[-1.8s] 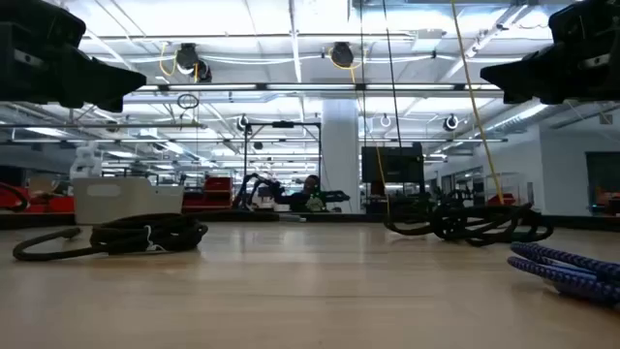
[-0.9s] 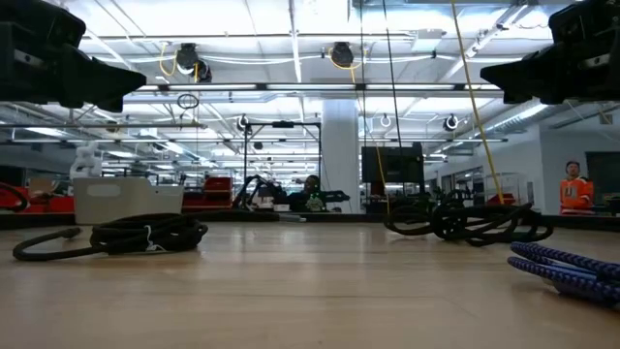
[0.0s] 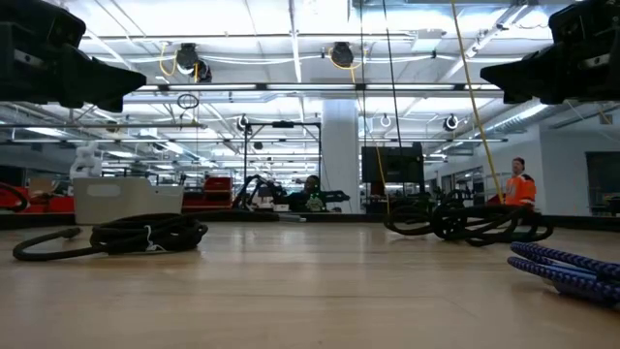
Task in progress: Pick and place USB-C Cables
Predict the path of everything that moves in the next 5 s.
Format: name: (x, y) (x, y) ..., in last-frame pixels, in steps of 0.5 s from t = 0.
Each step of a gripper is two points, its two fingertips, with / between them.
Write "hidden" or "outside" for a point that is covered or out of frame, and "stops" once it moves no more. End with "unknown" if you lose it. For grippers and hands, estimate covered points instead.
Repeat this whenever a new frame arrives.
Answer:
robot's left gripper: (143, 80)/(140, 79) (143, 80)/(140, 79) (143, 80)/(140, 79) (143, 80)/(140, 79) (143, 80)/(140, 79) (143, 80)/(140, 79) (143, 80)/(140, 79) (134, 6)/(131, 2) outside outside outside
robot's right gripper: (484, 69)/(484, 69) (484, 69)/(484, 69) (484, 70)/(484, 70) (485, 55)/(485, 55) outside outside outside outside outside stops

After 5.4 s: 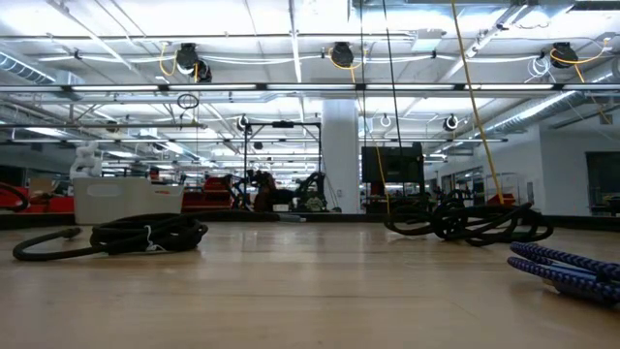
robot's right gripper: outside outside outside (416, 12)/(416, 12) (438, 56)/(438, 56) (462, 129)/(462, 129) (460, 151)/(461, 151) (463, 176)/(472, 177) (459, 181)/(470, 185) (466, 198)/(477, 201) (465, 205)/(473, 207)

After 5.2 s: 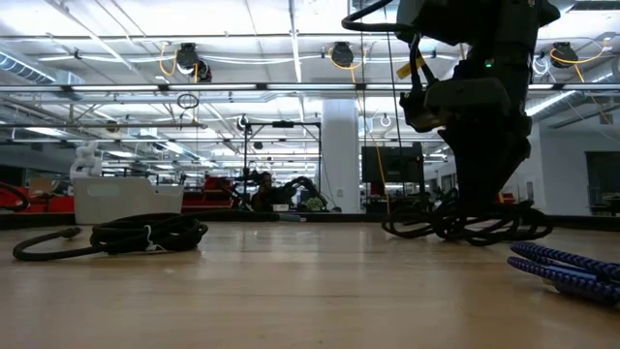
black bundled USB-C cable: (467, 222) (465, 222) (466, 221) (462, 192) (425, 120) (401, 64) (373, 22) (376, 18) (378, 13) (376, 9) (375, 9)
robot's left gripper: outside outside outside outside outside outside outside outside outside (267, 7)/(265, 4) outside
robot's right gripper: (466, 206)/(473, 207) (465, 206)/(472, 208) (478, 220)/(480, 220) (461, 184)/(461, 184) (440, 121)/(440, 121) (410, 71)/(410, 72) (374, 28)/(374, 28) (374, 44)/(374, 44) (374, 2)/(373, 3) outside outside

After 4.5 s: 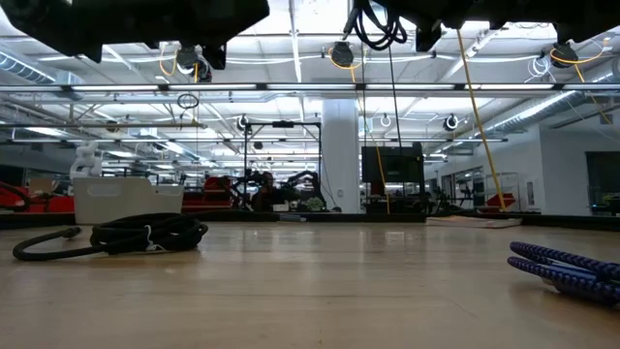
black bundled USB-C cable: (376, 9) (375, 9) (349, 21) (340, 32) (338, 35) (339, 34) (338, 34) (341, 34) (338, 27) (333, 19) (306, 10)
robot's left gripper: (267, 7)/(265, 4) outside outside outside outside outside outside outside outside outside outside
robot's right gripper: outside outside (347, 10)/(347, 10) (336, 23)/(336, 23) (336, 25)/(336, 25) (336, 25)/(336, 26) (336, 26)/(336, 26) (337, 24)/(337, 31) (348, 24)/(346, 49) (376, 10)/(369, 44) (419, 10)/(405, 46)

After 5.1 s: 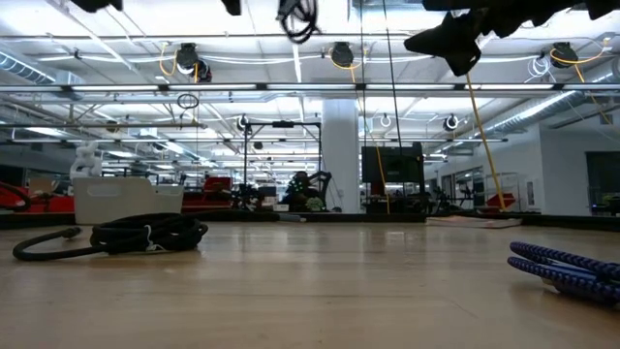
black bundled USB-C cable: (297, 8) (220, 21) (189, 39) (170, 57) (161, 65) (144, 95) (132, 121) (131, 139) (135, 157) (131, 182) hidden
robot's left gripper: outside outside (177, 21)/(177, 20) (167, 49)/(168, 49) (171, 48)/(171, 48) (159, 84)/(159, 84) (149, 113)/(150, 113) (146, 127)/(147, 127) (150, 146)/(152, 146) (146, 172)/(148, 172) (139, 198)/(141, 199)
robot's right gripper: (425, 9)/(410, 44) (428, 9)/(409, 38) (411, 30)/(402, 46) (411, 31)/(402, 47) (412, 33)/(403, 48) (413, 36)/(403, 50) stops

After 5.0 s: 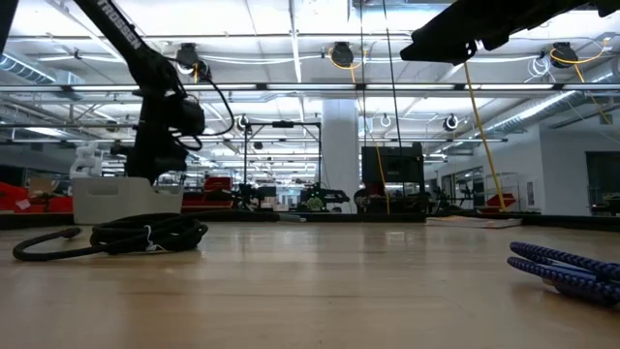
robot's left gripper: (139, 198)/(141, 199) (140, 198)/(145, 200) (150, 155)/(154, 156) (168, 113)/(169, 112) (171, 51)/(164, 43) (146, 47)/(131, 36) outside outside (155, 35)/(130, 26) (157, 40)/(133, 30) (131, 154)/(113, 150)
robot's right gripper: (414, 39)/(405, 54) (416, 43)/(406, 57) (416, 42)/(406, 57) (415, 41)/(407, 58) (427, 63)/(418, 81) (452, 63)/(436, 86) (445, 43)/(428, 66) stops

